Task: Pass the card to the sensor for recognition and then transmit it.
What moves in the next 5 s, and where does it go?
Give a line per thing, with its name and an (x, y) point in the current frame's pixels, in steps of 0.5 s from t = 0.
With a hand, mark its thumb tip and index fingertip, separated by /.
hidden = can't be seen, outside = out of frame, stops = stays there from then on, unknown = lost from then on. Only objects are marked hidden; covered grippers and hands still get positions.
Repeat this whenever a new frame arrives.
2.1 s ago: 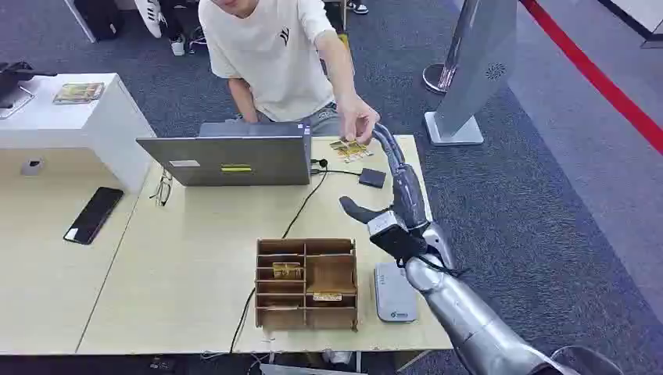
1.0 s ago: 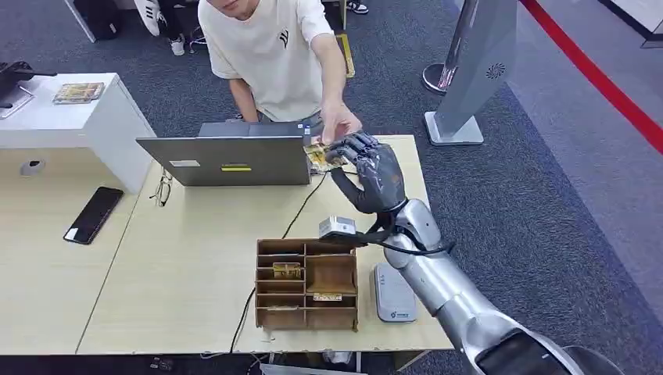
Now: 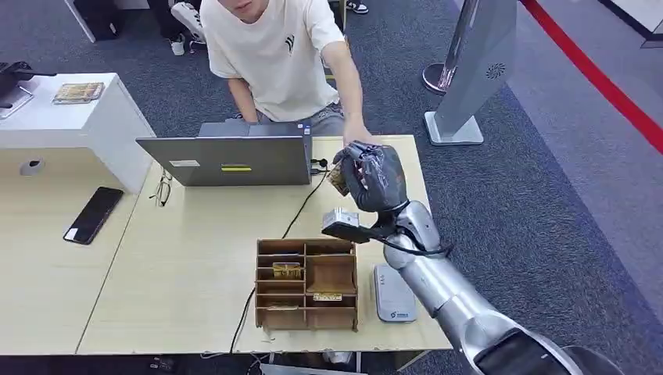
yellow printed card: (343, 178) (349, 178) (331, 194) (344, 201) (339, 175) (335, 163) (335, 159) (338, 158) (340, 157) (364, 176) (387, 194)
robot hand: (345, 164)/(335, 160) (357, 161)/(344, 157) (335, 180)/(354, 117) (334, 184)/(355, 121) (333, 184)/(355, 121) (334, 181)/(344, 129) (338, 172)/(337, 144) (344, 162)/(339, 154) (350, 157)/(345, 150) (374, 176)/(373, 168) (398, 195)/(402, 186)
human hand on the left: (259, 128)/(255, 137) (259, 128)/(255, 137) (259, 128)/(255, 137) (259, 128)/(255, 137) (259, 128)/(255, 137) (259, 128)/(255, 137) (259, 128)/(255, 137) (259, 128)/(255, 137) (259, 128)/(255, 137) (237, 131)/(233, 139) (214, 133)/(211, 142)
human hand on the right: (347, 153)/(356, 161) (353, 171)/(370, 186) (355, 181)/(366, 181) (350, 189)/(359, 193) (338, 169)/(347, 174) (332, 156)/(341, 164) (327, 154)/(335, 164) (327, 153)/(335, 160) (339, 133)/(345, 138) (338, 130)/(340, 136) (338, 127)/(335, 135)

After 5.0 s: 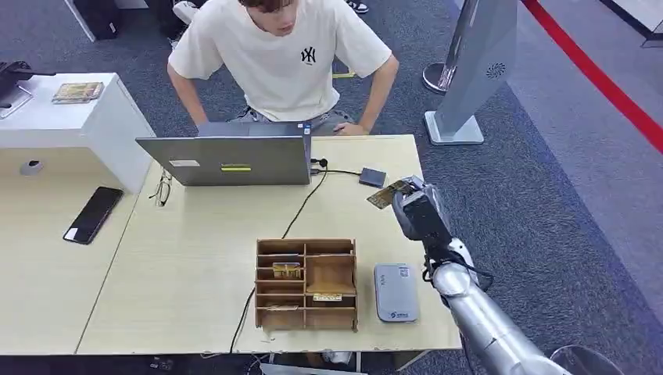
yellow printed card: (387, 194) (398, 210) (397, 223) (401, 234) (400, 251) (397, 269) (400, 276) (403, 280) stops
robot hand: (398, 195)/(402, 186) (408, 210)/(411, 200) (405, 219)/(408, 209) (407, 226)/(408, 215) (404, 241)/(404, 231) (400, 258)/(399, 249) (400, 264)/(400, 254) (402, 267)/(403, 256) stops
human hand on the left: (214, 133)/(211, 142) (214, 133)/(211, 142) (214, 133)/(211, 142) (216, 132)/(213, 141) (217, 131)/(213, 140) (217, 131)/(213, 140) (225, 125)/(217, 136) (235, 118)/(222, 131) (238, 121)/(224, 131) (239, 126)/(226, 134) (239, 127)/(225, 135)

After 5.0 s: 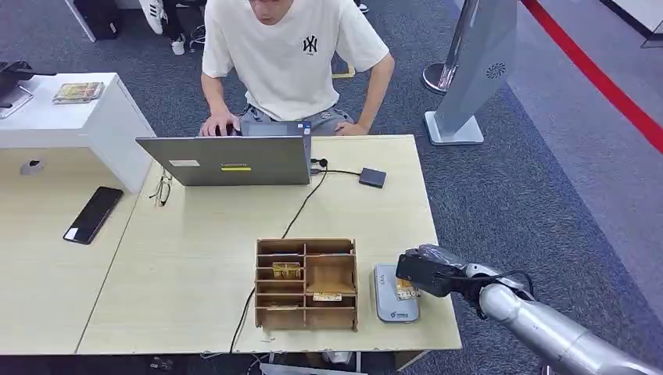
human hand on the left: (239, 127)/(225, 135) (238, 129)/(225, 135) (238, 129)/(223, 135) (241, 124)/(228, 133) (249, 117)/(239, 132) (272, 110)/(264, 131) (262, 113)/(255, 128) (247, 114)/(241, 124) (266, 104)/(259, 118) (271, 110)/(265, 133) (274, 111)/(267, 133)

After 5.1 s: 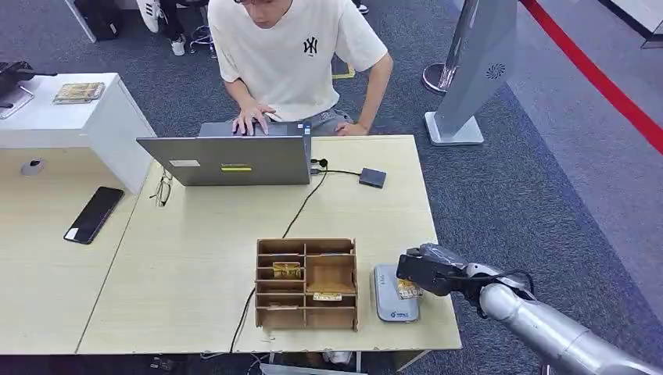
yellow printed card: (408, 283) (407, 279) (406, 275) (395, 260) (368, 228) (342, 197) (317, 166) (293, 135) (287, 119) (290, 112) (293, 107)
robot hand: (405, 269)/(407, 259) (404, 266)/(406, 256) (403, 263)/(405, 253) (395, 249)/(395, 239) (374, 219)/(371, 210) (353, 189)/(348, 181) (332, 158)/(325, 149) (309, 125)/(303, 115) (303, 111)/(295, 99) (306, 114)/(294, 93) (301, 131)/(287, 88)
human hand on the left: (275, 111)/(267, 133) (262, 113)/(256, 130) (250, 116)/(244, 127) (241, 117)/(236, 126) (238, 118)/(233, 126) (234, 118)/(229, 126) (238, 115)/(233, 124) (246, 109)/(241, 121) (246, 109)/(243, 120) (242, 114)/(241, 123) (241, 121)/(237, 128)
human hand on the right: (338, 125)/(336, 133) (337, 125)/(335, 133) (337, 125)/(335, 133) (337, 125)/(334, 133) (336, 125)/(334, 133) (336, 125)/(334, 133) (318, 119)/(314, 121) (288, 108)/(282, 102) (288, 104)/(281, 93) (300, 103)/(296, 91) (295, 105)/(303, 92)

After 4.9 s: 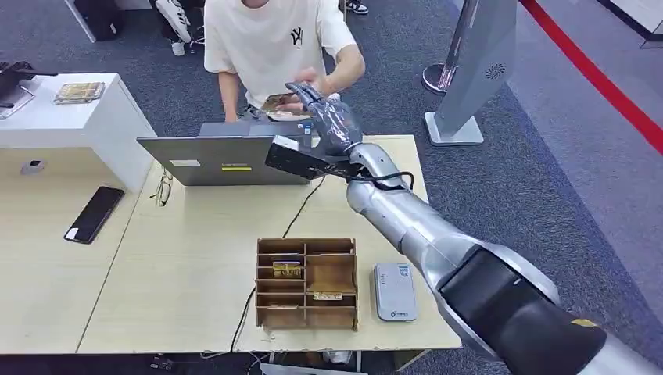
yellow printed card: (280, 103) (347, 124) (351, 138) hidden (284, 115) (274, 115) hidden hidden hidden hidden hidden
robot hand: (302, 124)/(287, 85) (293, 157)/(286, 98) (285, 209)/(299, 131) (307, 207)/(305, 180) (324, 209)/(316, 202) (332, 216)/(329, 212) (335, 222)/(333, 218) (331, 232)/(327, 220) (325, 243)/(319, 221) (320, 253)/(313, 225) (322, 259)/(316, 237)
human hand on the left: (240, 121)/(237, 128) (242, 118)/(238, 126) (243, 121)/(239, 128) (274, 115)/(265, 124) (286, 110)/(278, 121) (275, 114)/(268, 122) (277, 115)/(268, 122) (266, 80)/(262, 85) (252, 37)/(253, 38) (240, 2)/(246, 0) outside
human hand on the right: (283, 103)/(291, 84) (344, 117)/(351, 122) (348, 127)/(356, 131) (314, 118)/(320, 124) (291, 116)/(300, 122) (283, 116)/(292, 121) (288, 117)/(295, 123) (291, 118)/(298, 125) (294, 120)/(300, 126) stops

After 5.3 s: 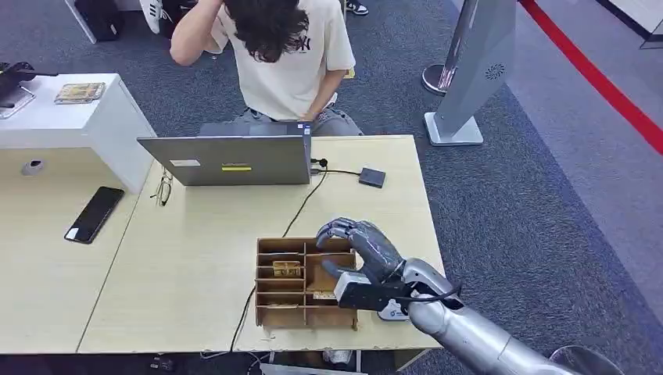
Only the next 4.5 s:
robot hand: (323, 262)/(318, 243) (324, 262)/(317, 243) (326, 260)/(321, 241) (329, 260)/(325, 249) (328, 264)/(320, 249) (329, 268)/(316, 245) (330, 268)/(318, 247) (333, 264)/(326, 250) (334, 258)/(329, 248) (334, 253)/(330, 244)

